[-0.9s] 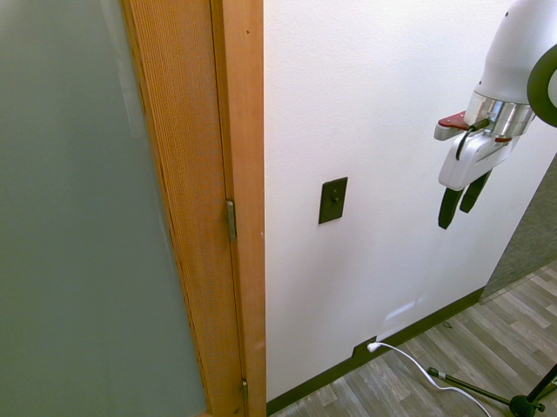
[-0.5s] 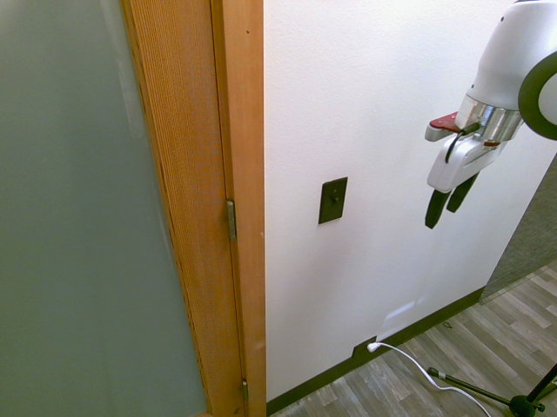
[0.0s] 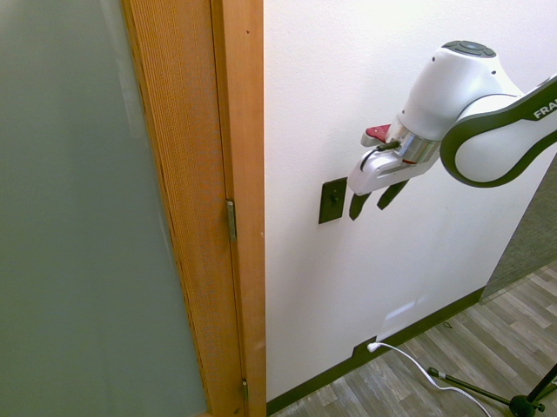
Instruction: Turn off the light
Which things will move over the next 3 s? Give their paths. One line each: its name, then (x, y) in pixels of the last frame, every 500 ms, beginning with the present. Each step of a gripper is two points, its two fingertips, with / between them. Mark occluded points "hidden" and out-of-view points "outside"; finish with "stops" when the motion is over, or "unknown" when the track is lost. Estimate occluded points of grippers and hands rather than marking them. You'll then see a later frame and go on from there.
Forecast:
robot gripper: (352, 219)/(380, 208) (331, 211)/(359, 202) (327, 208)/(347, 202) (333, 206)/(341, 203) (330, 212)/(335, 210) (331, 222)/(336, 220) (339, 244)/(345, 242)

